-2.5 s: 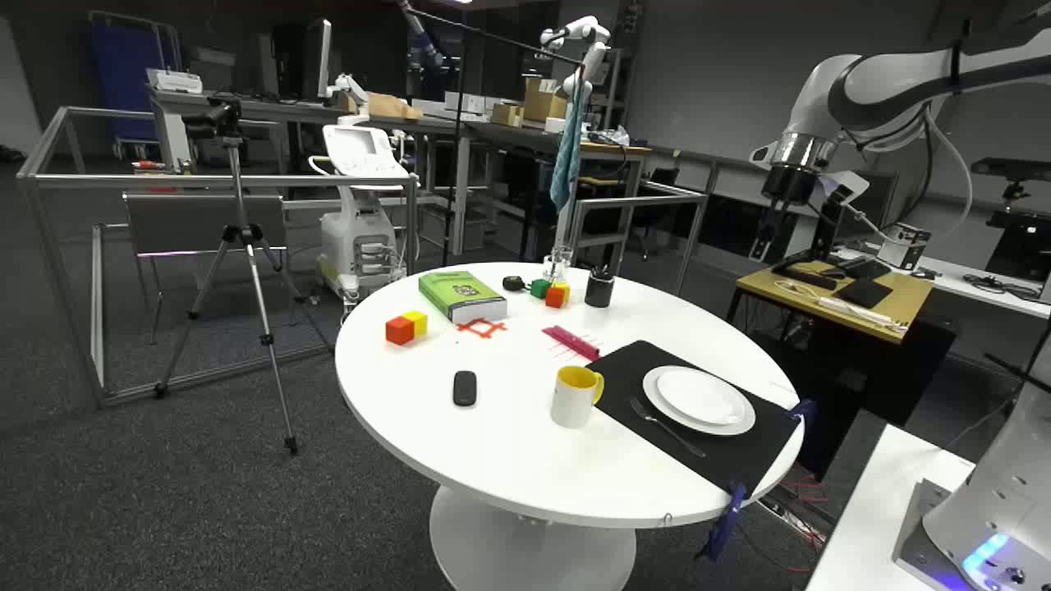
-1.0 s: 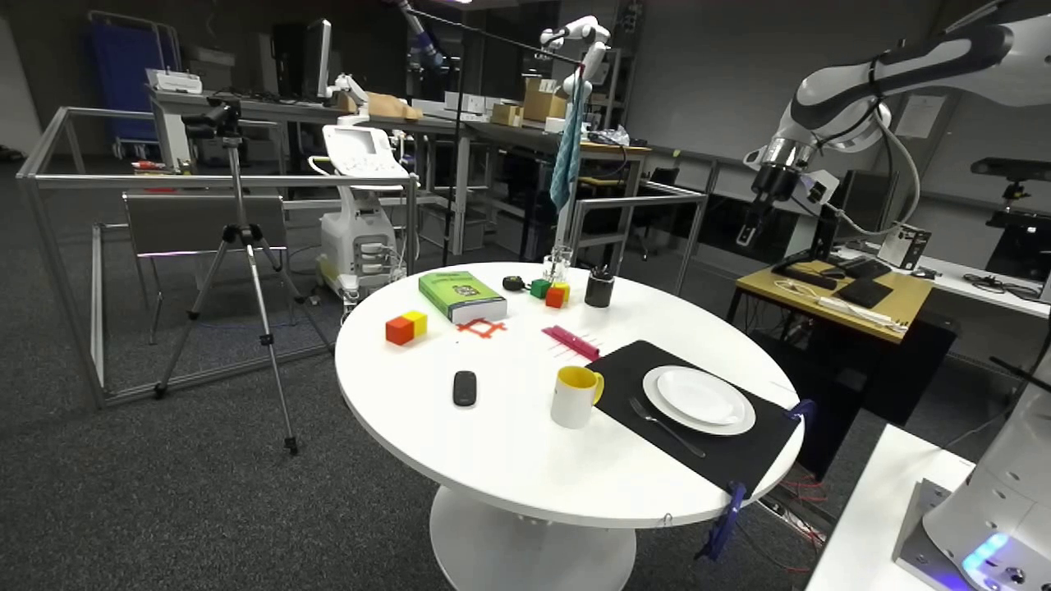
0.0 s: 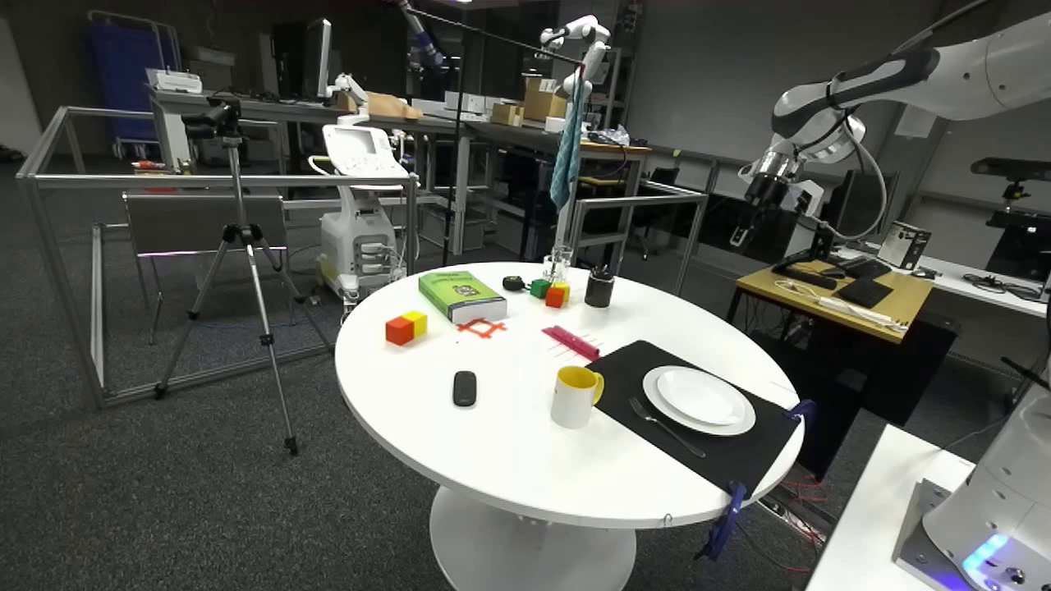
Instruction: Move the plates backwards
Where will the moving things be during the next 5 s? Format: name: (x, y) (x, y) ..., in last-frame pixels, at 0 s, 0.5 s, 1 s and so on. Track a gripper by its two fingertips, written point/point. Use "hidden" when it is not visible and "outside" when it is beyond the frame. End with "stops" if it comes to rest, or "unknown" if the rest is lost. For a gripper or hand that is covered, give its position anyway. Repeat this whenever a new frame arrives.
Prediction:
gripper: (736, 254)/(735, 246) (740, 266)/(744, 258) (741, 279)/(749, 269) (738, 292)/(746, 283) (740, 297)/(748, 288) (740, 297)/(748, 288) (733, 306)/(741, 297) (720, 316)/(728, 308) (711, 324)/(720, 316) (703, 333)/(712, 324) (698, 339)/(706, 328)

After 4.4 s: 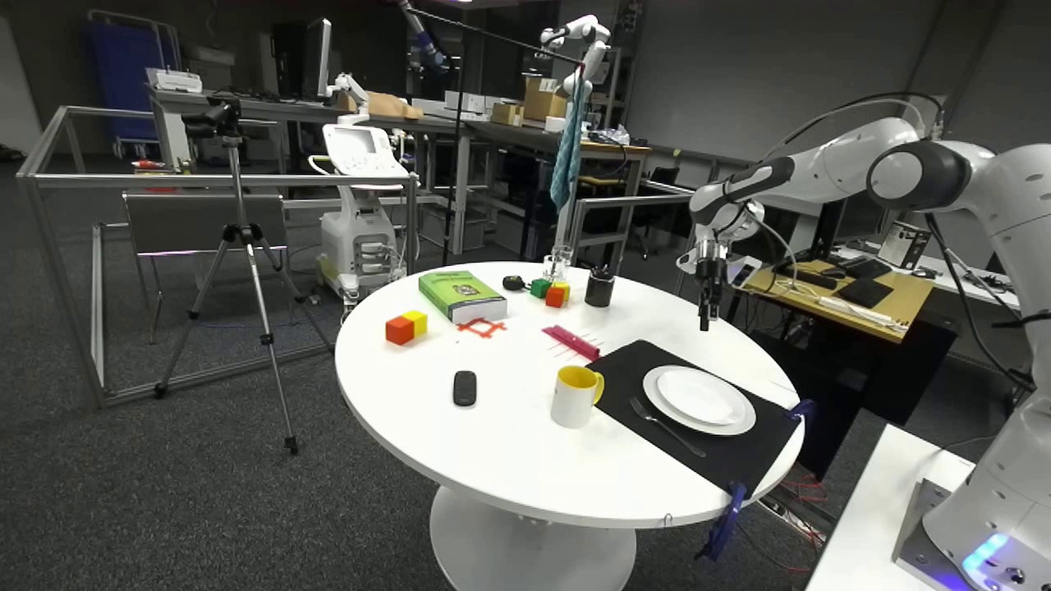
gripper: (705, 332)/(713, 323) (699, 338)/(708, 327) (690, 345)/(699, 334) (685, 351)/(693, 340) (681, 355)/(691, 343) (679, 365)/(688, 352) (678, 370)/(688, 356) (678, 370)/(688, 356) (680, 369)/(685, 363) (683, 366)/(684, 365) (686, 362)/(686, 362)

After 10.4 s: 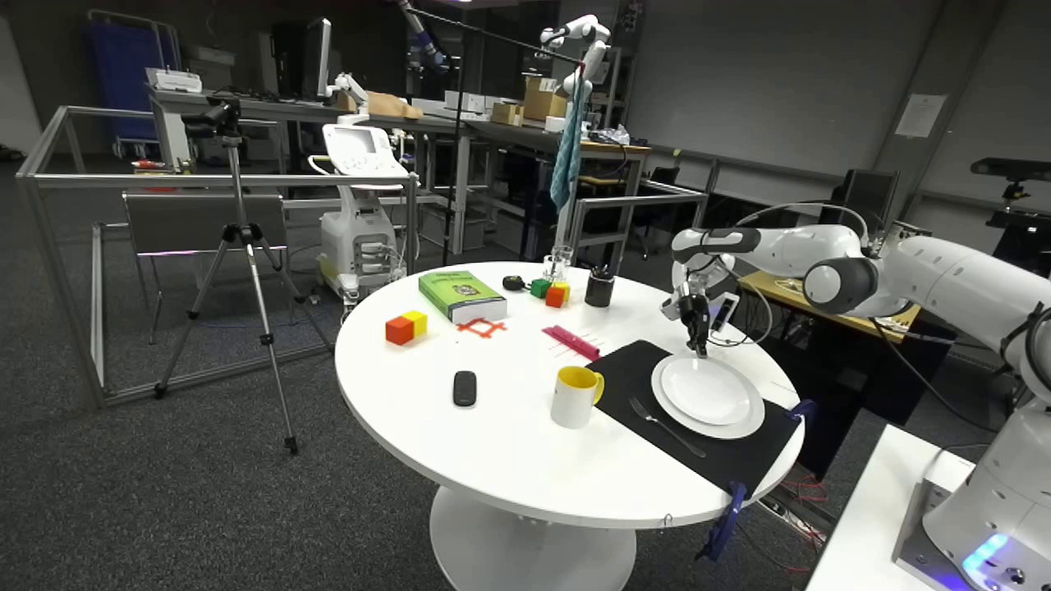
large white plate: (708, 397) (705, 388) (702, 383) (697, 375) (688, 364) (678, 360) (668, 355) (658, 349) (648, 342) (640, 338) (632, 335)
small white plate: (706, 391) (703, 383) (702, 378) (697, 369) (688, 358) (678, 353) (668, 348) (658, 343) (648, 337) (641, 333) (632, 330)
gripper: (703, 361)/(703, 360) (703, 354)/(704, 353) (704, 351)/(705, 350) (702, 344)/(702, 343) (698, 337)/(698, 336) (692, 334)/(693, 332) (686, 331)/(686, 330) (680, 327)/(680, 326) (675, 323)/(675, 322) (669, 321)/(669, 320) (663, 320)/(663, 319)

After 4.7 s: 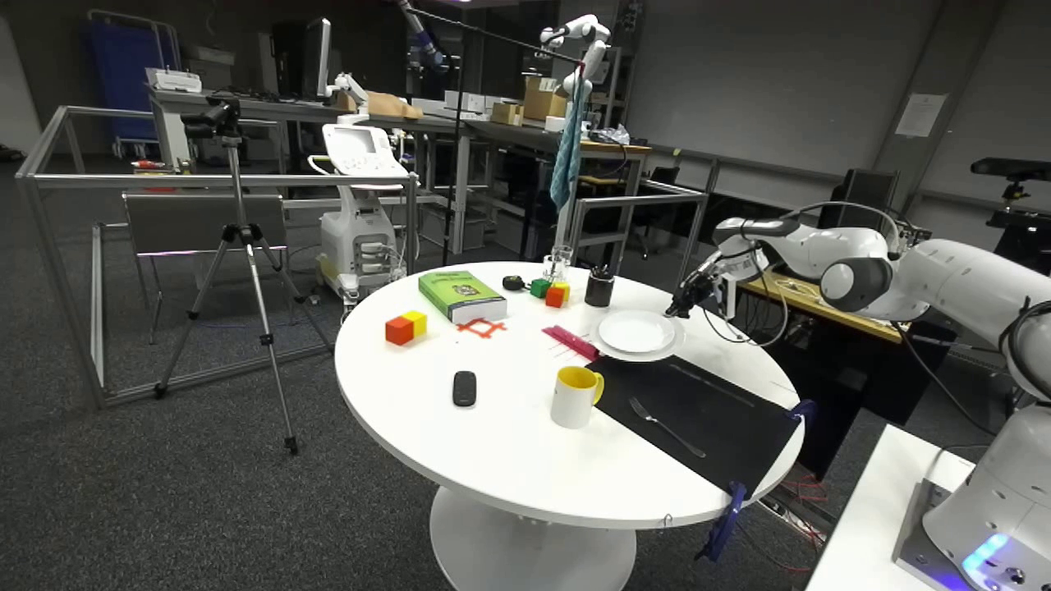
large white plate: (636, 337) (629, 333) (626, 328) (623, 323) (620, 319) (617, 315) stops
small white plate: (637, 332) (629, 328) (627, 323) (625, 318) (621, 314) stops
gripper: (666, 320)/(666, 319) (661, 319)/(661, 318) (661, 315)/(661, 314) (659, 311)/(659, 310) (656, 309)/(656, 308) stops

